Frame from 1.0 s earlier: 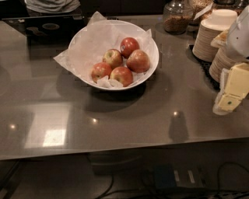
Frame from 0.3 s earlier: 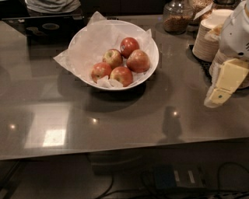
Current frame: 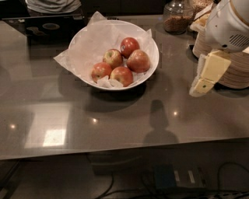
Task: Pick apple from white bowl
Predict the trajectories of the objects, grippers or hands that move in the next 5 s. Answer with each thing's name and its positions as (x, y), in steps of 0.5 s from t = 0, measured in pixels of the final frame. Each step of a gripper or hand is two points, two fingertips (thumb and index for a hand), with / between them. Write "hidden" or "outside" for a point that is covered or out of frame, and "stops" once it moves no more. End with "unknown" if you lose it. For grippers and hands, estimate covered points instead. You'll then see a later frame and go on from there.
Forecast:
robot gripper: (193, 94)/(191, 28) (181, 86)/(180, 21) (174, 86)/(176, 21) (163, 82)/(168, 24) (157, 78)/(163, 30) (153, 75)/(158, 31) (150, 71)/(154, 33) (146, 68)/(148, 35) (142, 68)/(145, 37) (139, 70)/(142, 41) (138, 71)/(140, 44)
human hand on the left: outside outside (30, 18)/(14, 30) (30, 18)/(16, 28) (30, 18)/(23, 24) stops
human hand on the right: outside outside (79, 15)/(87, 24) (80, 17)/(86, 25) (83, 24)/(86, 26) (85, 24)/(89, 27) (87, 24)/(92, 28) stops

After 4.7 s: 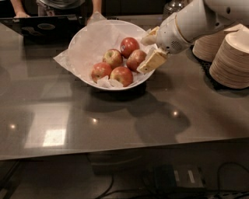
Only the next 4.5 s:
large red-yellow apple: (138, 61) (138, 61) (138, 61) (137, 61) (136, 62) (136, 62) (136, 61) (137, 52) (138, 47) (139, 44)
red apple with sticker: (130, 47) (130, 47) (129, 48) (128, 48) (127, 48) (127, 48) (128, 49) (129, 62) (130, 66) (130, 66)
robot gripper: (139, 71)/(142, 42) (137, 72)/(140, 45) (135, 73)/(138, 48) (133, 74)/(137, 50) (132, 73)/(136, 51) (132, 73)/(136, 50) (132, 72)/(136, 49) (134, 64)/(136, 40) (137, 59)/(137, 33) (139, 57)/(138, 29)
human hand on the right: (87, 24)/(93, 28) (87, 24)/(93, 28) (87, 24)/(93, 27) (80, 19)/(85, 23) (75, 16)/(80, 21) (79, 19)/(85, 23) (87, 24)/(93, 27) stops

